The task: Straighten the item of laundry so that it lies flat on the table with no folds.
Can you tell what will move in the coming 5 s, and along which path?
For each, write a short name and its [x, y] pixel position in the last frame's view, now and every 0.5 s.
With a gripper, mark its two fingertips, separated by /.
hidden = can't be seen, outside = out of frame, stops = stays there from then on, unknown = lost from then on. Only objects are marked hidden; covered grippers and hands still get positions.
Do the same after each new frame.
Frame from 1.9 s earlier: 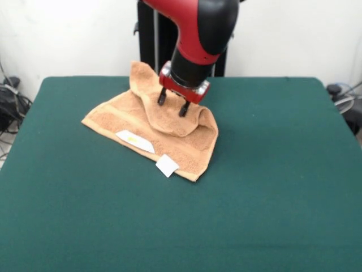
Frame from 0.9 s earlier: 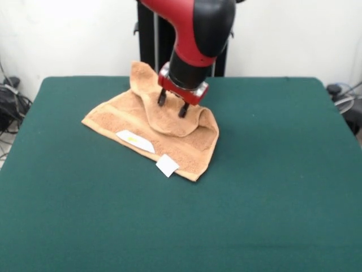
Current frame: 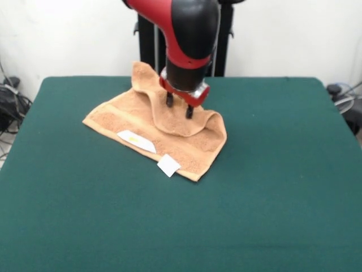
gripper: [184, 117]/[170, 109] [197, 111]/[182, 104] [217, 105]/[202, 97] [235, 103]/[221, 95] [238, 104]/[224, 96] [244, 109]/[230, 101] [248, 112]/[233, 104] [268, 87]/[252, 81] [270, 66]/[252, 60] [264, 70]/[245, 63] [233, 83]/[215, 76]

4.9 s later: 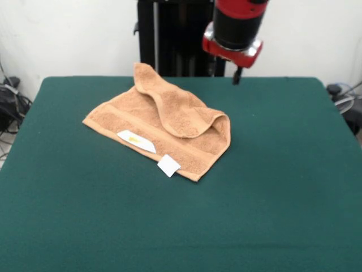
gripper: [236, 82]/[217, 76] [216, 88]/[197, 81] [192, 102]/[174, 95] [178, 123]/[159, 114] [164, 136]/[146, 127] [157, 132]/[139, 123] [170, 128]/[152, 121] [182, 124]/[165, 117] [189, 118]/[171, 112] [192, 104]/[174, 98] [177, 92]/[159, 86]

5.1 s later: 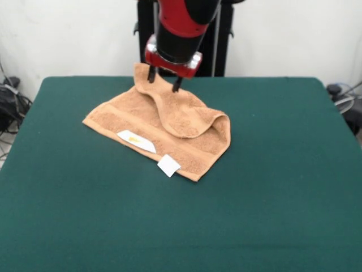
gripper: [173, 91]/[155, 85] [152, 88]/[134, 81] [132, 87]/[116, 80] [138, 91]/[123, 85] [160, 93]/[145, 89] [178, 93]/[163, 91] [187, 92]/[171, 92] [190, 92]/[174, 93] [189, 88]/[172, 89] [183, 88]/[167, 89] [179, 95]/[162, 95]

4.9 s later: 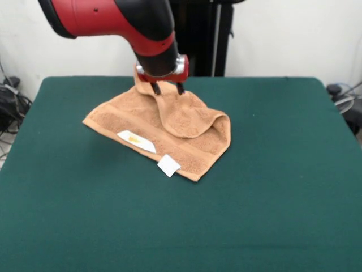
gripper: [180, 93]/[163, 94] [175, 97]/[157, 97] [168, 96]/[151, 97] [161, 101]/[144, 101] [167, 105]/[150, 106] [171, 108]/[161, 109] [171, 107]/[171, 107] [172, 106]/[172, 106] [174, 104]/[174, 104] [184, 103]/[184, 103] [192, 100]/[192, 100]

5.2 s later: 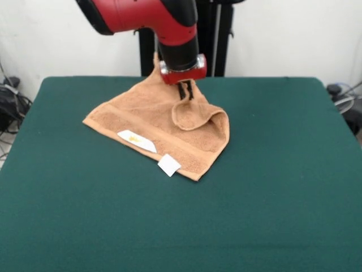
orange towel: [165, 120] [165, 119] [165, 119] [165, 118] [164, 118] [162, 118] [157, 117] [155, 117] stops
gripper: [189, 99]/[189, 99] [179, 101]/[179, 101] [179, 101]/[179, 101] [179, 98]/[179, 98] [178, 92]/[178, 92] [170, 86]/[170, 86] [159, 77]/[159, 77] [155, 76]/[155, 76] [150, 73]/[150, 73] stops

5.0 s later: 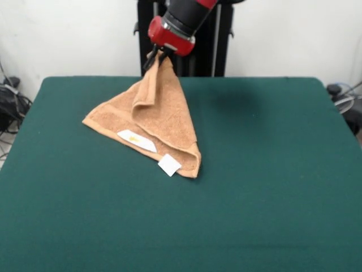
orange towel: [153, 116] [155, 116] [155, 114] [155, 112] [156, 108] [158, 105] [159, 104] [160, 97] [161, 95] [162, 94] [164, 93]
gripper: [151, 72]/[151, 72] [157, 73]/[157, 73] [164, 70]/[164, 70] [169, 69]/[169, 69] [173, 63]/[173, 63] [176, 58]/[176, 58] [179, 56]/[179, 56] [178, 49]/[178, 49] [179, 47]/[179, 47] [180, 45]/[180, 45] [185, 41]/[185, 41]

